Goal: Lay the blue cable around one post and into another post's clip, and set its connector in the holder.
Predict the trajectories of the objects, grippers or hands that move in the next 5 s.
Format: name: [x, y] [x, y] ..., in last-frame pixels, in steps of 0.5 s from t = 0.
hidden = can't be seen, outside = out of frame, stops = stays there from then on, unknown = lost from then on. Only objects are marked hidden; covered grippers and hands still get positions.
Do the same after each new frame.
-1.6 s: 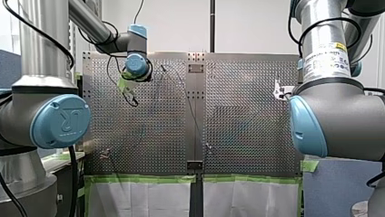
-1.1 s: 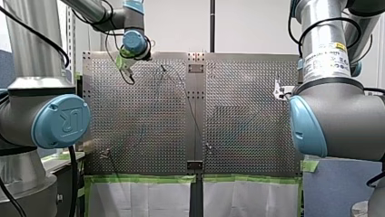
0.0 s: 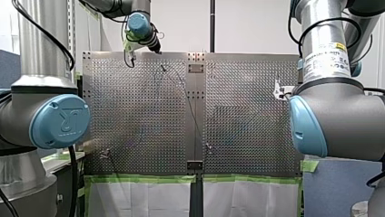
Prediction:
robot's left gripper: [157, 47] [160, 43] [159, 34] [156, 47] [154, 51] [148, 53] [142, 52] stops

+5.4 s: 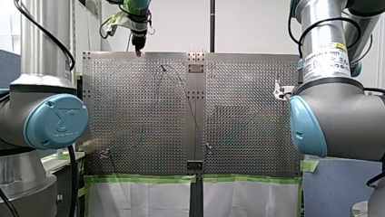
robot's left gripper: [139, 48] [139, 47] [140, 47] [158, 58] [174, 82] [174, 106] [171, 118] [167, 127] [162, 137] [157, 146] [150, 154]

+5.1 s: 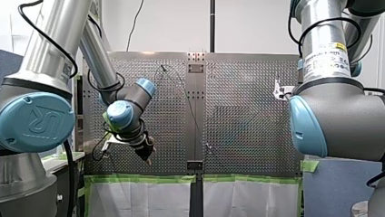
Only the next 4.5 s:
robot's left gripper: [150, 154] [154, 150] [158, 144] [162, 137] [164, 131] [165, 128] stops

